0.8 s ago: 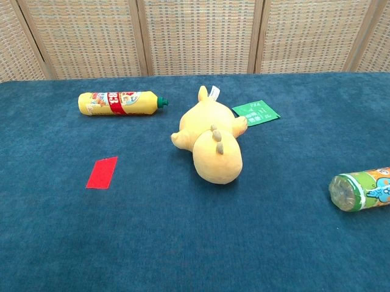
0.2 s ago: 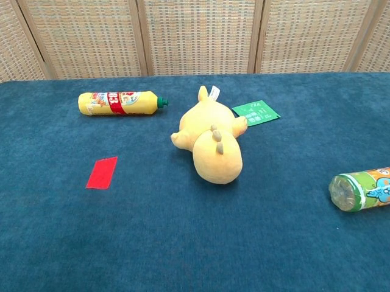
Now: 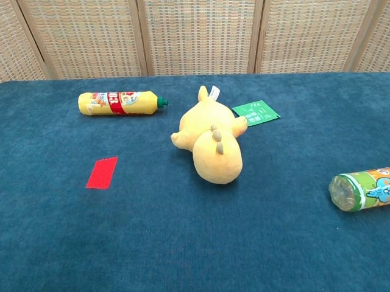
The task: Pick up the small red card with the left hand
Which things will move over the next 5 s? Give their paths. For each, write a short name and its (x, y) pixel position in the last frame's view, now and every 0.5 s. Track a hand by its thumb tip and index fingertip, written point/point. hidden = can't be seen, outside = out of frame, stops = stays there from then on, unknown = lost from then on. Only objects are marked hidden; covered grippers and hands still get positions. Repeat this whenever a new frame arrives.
left robot hand: outside outside (13, 159)/(34, 92) (76, 172)/(96, 116) (91, 182)/(114, 128) (93, 189)/(116, 136) (99, 186)/(120, 141) (98, 163)/(120, 134) (95, 166)/(110, 148) (94, 176)/(101, 165) (96, 184)/(101, 170)

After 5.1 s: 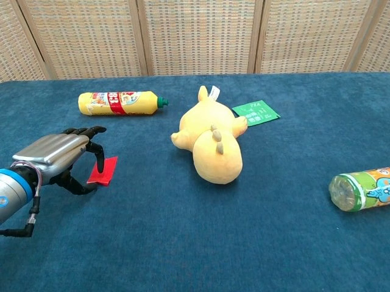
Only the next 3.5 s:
small red card: (103, 172) (102, 171) (102, 169) (101, 159) (93, 123) (98, 122) (97, 125) (96, 128)
left robot hand: (96, 186)/(101, 172) (99, 183)/(100, 177) (97, 180)/(98, 175) (96, 155)/(96, 150) (86, 121)/(85, 116) (80, 118)/(78, 112) (72, 120)/(69, 112) (66, 123)/(63, 113)

